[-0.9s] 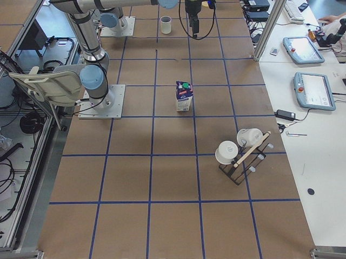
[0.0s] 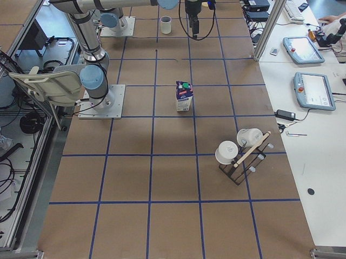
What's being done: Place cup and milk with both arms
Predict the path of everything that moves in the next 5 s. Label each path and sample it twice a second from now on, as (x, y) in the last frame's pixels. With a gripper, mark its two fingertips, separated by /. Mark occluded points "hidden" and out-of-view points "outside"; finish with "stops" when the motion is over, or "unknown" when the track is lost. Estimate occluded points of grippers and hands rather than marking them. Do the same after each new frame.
white cup: (166, 25) (166, 25) (166, 25) (166, 25) (166, 25) (166, 25) (166, 25) (169, 24) (178, 24) (190, 36) (202, 47)
left gripper: outside outside outside outside outside outside outside (167, 24)/(166, 20) (178, 24)/(178, 20) (191, 34)/(190, 31) (203, 45)/(203, 42)
right gripper: (195, 38)/(195, 32) (195, 38)/(195, 32) (195, 38)/(195, 32) (195, 41)/(195, 35) (196, 47)/(195, 41) (193, 62)/(193, 55) (190, 81)/(189, 73) (187, 93)/(186, 85) (184, 90)/(184, 84) stops

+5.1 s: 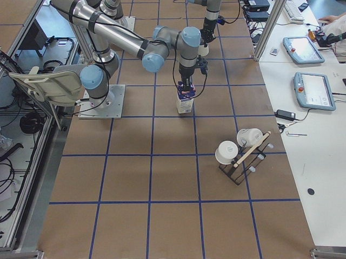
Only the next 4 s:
blue and white milk carton: (185, 98) (194, 86) (202, 73) (208, 61) (210, 57) stops
right gripper: (186, 89)/(186, 85) (194, 75)/(194, 72) (203, 62)/(202, 59) (209, 50)/(208, 47) (211, 47)/(210, 44) (211, 45)/(211, 42) (209, 47)/(209, 42) (209, 45)/(208, 39) (210, 42)/(209, 36)

